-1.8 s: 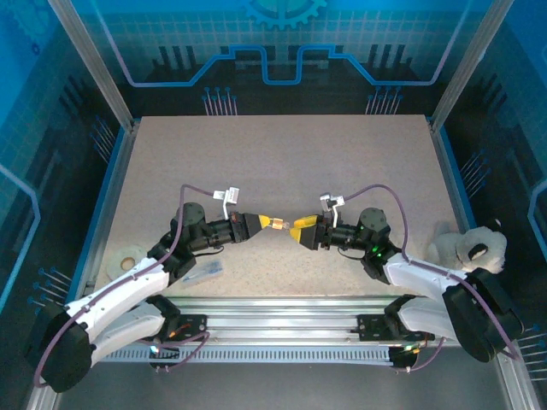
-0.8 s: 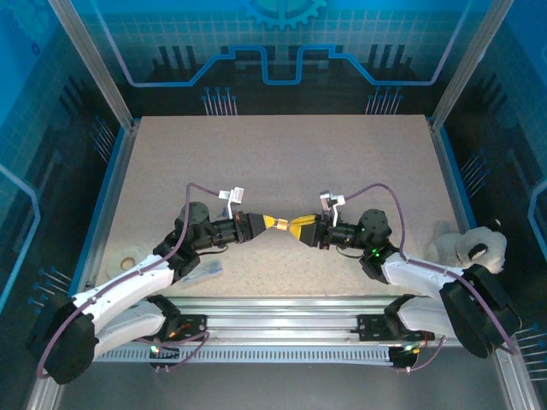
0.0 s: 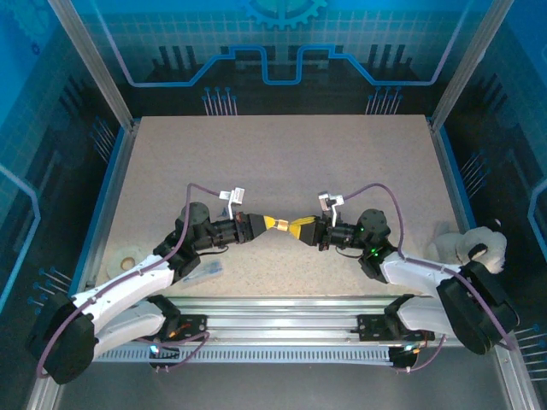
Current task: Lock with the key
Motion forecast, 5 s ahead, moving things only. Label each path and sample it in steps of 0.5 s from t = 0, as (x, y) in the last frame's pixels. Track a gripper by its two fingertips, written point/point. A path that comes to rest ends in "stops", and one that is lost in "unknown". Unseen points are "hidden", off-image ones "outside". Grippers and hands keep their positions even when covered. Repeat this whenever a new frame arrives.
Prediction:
brass padlock: (279, 225) (279, 225) (278, 225) (276, 225) (272, 224) (273, 218) (280, 210) (276, 212) (272, 215) stops
small silver key: (290, 226) (290, 226) (289, 226) (287, 226) (291, 225) (305, 221) (316, 216) stops
robot's left gripper: (274, 222)/(274, 222) (274, 221)/(274, 221) (273, 223)/(273, 223) (269, 222)/(269, 222) (265, 219)/(265, 219) (266, 215)/(266, 215) (281, 205)/(281, 205) (278, 194)/(278, 194) (271, 212)/(271, 212) stops
robot's right gripper: (291, 227)/(291, 226) (290, 226)/(290, 226) (290, 227)/(290, 227) (290, 227)/(290, 227) (293, 225)/(293, 225) (309, 219)/(309, 219) (319, 215)/(319, 215) stops

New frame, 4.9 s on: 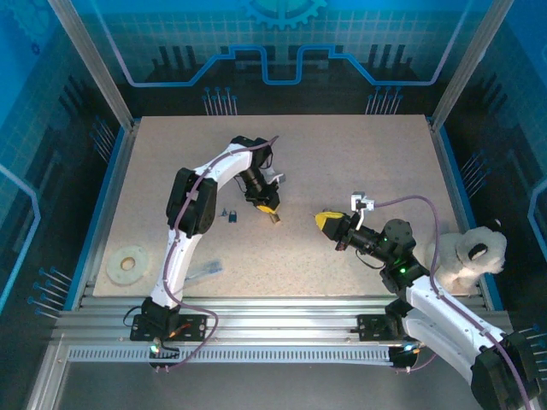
small silver key: (316, 217) (312, 219) (308, 221) (302, 222) (292, 220) (282, 218) stops
robot's left gripper: (271, 213)/(274, 213) (271, 205)/(279, 207) (265, 168)/(285, 173) (219, 183)/(248, 189) (195, 198)/(227, 201) (192, 198)/(224, 201) (192, 199)/(224, 202) (192, 199)/(224, 202) (191, 199)/(223, 202) (188, 204)/(221, 205) (187, 201)/(220, 202)
robot's right gripper: (318, 216)/(318, 216) (318, 216)/(318, 216) (314, 220)/(314, 220) (306, 222)/(306, 222) (291, 219)/(291, 219) (281, 213)/(281, 213) (284, 214)/(284, 214) (281, 215)/(285, 215) (279, 211)/(293, 209) (294, 190)/(324, 179) (345, 207)/(377, 202)

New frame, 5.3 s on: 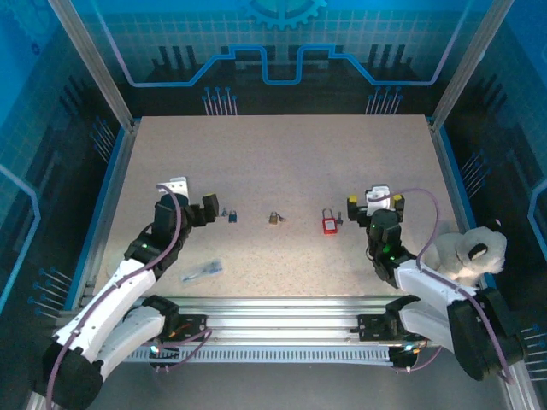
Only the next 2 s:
robot's left gripper: (177, 199)/(209, 196) (169, 196)/(200, 190) (165, 200)/(193, 194) (174, 195)/(201, 192) (175, 191)/(203, 190)

